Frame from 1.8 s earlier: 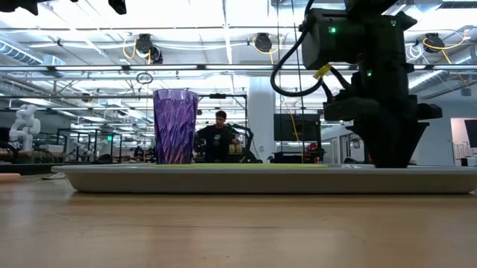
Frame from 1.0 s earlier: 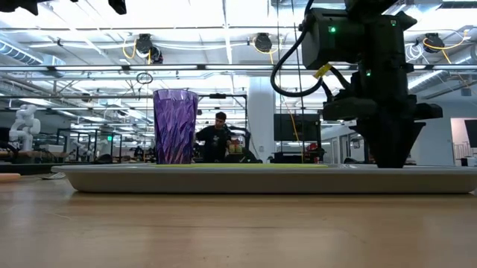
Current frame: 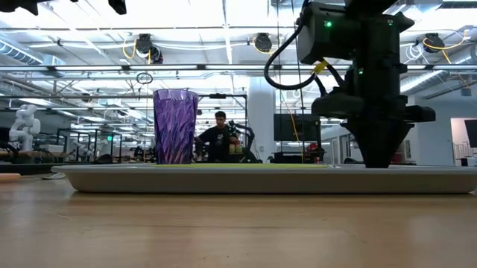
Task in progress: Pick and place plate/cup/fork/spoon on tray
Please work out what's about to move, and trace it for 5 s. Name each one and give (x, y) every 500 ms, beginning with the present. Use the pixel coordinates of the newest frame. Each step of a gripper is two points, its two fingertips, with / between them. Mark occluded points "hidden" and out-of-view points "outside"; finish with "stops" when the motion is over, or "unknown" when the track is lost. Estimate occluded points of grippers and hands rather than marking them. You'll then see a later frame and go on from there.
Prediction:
robot's right gripper: (372, 177)/(375, 177) (343, 174)/(347, 174) (339, 173)/(342, 173) (342, 173)/(346, 173) (333, 164)/(336, 164) (324, 144)/(332, 146) (328, 150)/(340, 153) (333, 162)/(344, 166) (338, 164)/(344, 166) (335, 131)/(343, 140) (315, 119)/(325, 128)

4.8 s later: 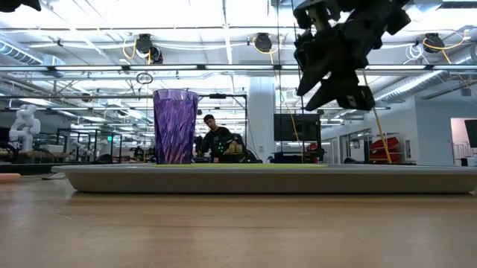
robot's right gripper: (297, 97)/(305, 109) (317, 126)/(328, 134) (283, 90)/(292, 100) (248, 50)/(258, 59) (329, 124)/(338, 121) (348, 153)/(356, 148) (339, 160)/(350, 159) (342, 169)/(354, 170) (333, 167)/(345, 168) (335, 167)/(347, 168) (345, 168)/(358, 170)

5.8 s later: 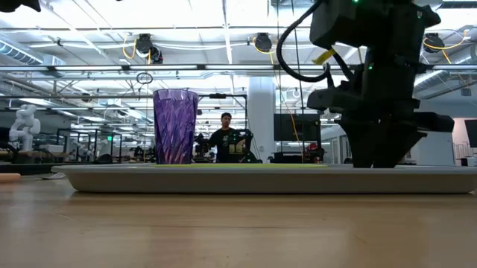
white tray: (270, 179) (259, 179) stops
lime green plate: (241, 167) (232, 167) stops
robot's left gripper: outside outside outside outside outside outside outside (120, 51)/(123, 48) (45, 102)/(46, 102) (18, 143)/(20, 143) (16, 170)/(19, 170)
robot's right gripper: (360, 181)/(375, 183) (349, 180)/(364, 183) (344, 178)/(360, 183) (345, 177)/(360, 182) (342, 173)/(358, 178) (333, 130)/(346, 135) (313, 66)/(320, 71) (336, 101)/(341, 101) (340, 93)/(346, 94) (341, 97)/(347, 98) (340, 96)/(345, 98)

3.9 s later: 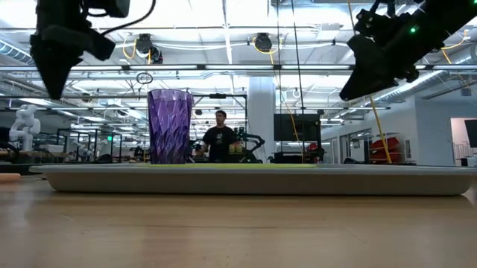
fork with orange handle: (19, 177) (19, 177) (19, 177) (19, 177) (19, 177) (16, 177) (38, 157) (99, 105) (160, 54) (236, 42) (322, 57)
robot's left gripper: (57, 99)/(58, 99) (26, 134)/(28, 134) (20, 168)/(23, 168) (21, 171)/(24, 171) (12, 178)/(17, 179) (11, 185)/(14, 186) (10, 168)/(10, 168) (82, 67)/(83, 65) (172, 20)/(173, 18) (289, 46)/(292, 44) (330, 70)/(332, 68)
robot's right gripper: (341, 94)/(347, 95) (342, 97)/(347, 98) (340, 96)/(345, 98) (339, 95)/(345, 97) (339, 95)/(345, 97) (338, 95)/(344, 97) (337, 93)/(343, 96) (336, 87)/(340, 90) (341, 84)/(344, 86) (388, 112)/(393, 110) (398, 129)/(404, 129)

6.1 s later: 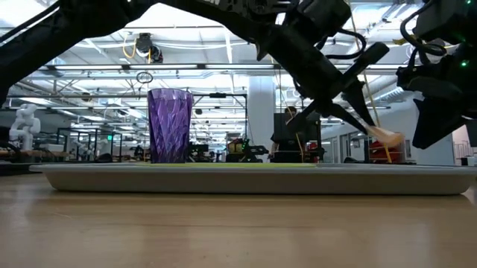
fork with orange handle: (382, 136) (372, 149) hidden hidden hidden hidden hidden hidden hidden hidden hidden
robot's left gripper: (366, 126)/(369, 124) (349, 141)/(352, 139) (349, 142)/(357, 137) (365, 107)/(373, 100) outside outside outside outside outside (156, 3)/(157, 2) (147, 15)/(148, 13)
robot's right gripper: (415, 143)/(420, 144) (414, 142)/(419, 143) (411, 141)/(415, 142) (409, 140)/(414, 142) (389, 134)/(393, 137) (351, 92)/(351, 97) (338, 11)/(339, 18) (312, 38)/(316, 43) (291, 74)/(298, 78) (311, 103)/(320, 107) (310, 99)/(319, 103)

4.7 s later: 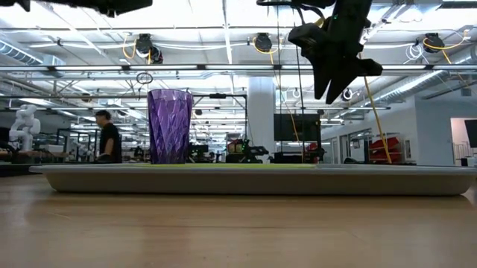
robot's left gripper: (153, 1)/outside (149, 28)/(150, 27) (146, 6)/(148, 5) (155, 24)/(157, 23) (158, 29)/(160, 28) stops
robot's right gripper: (317, 99)/(326, 103) (319, 101)/(329, 105) (334, 115)/(346, 119) (350, 154)/(365, 155) (374, 154)/(389, 152) (372, 154)/(386, 152) (374, 160)/(390, 158) (375, 152)/(393, 151) (388, 171)/(406, 170) (385, 175)/(404, 175) (385, 175)/(404, 176)

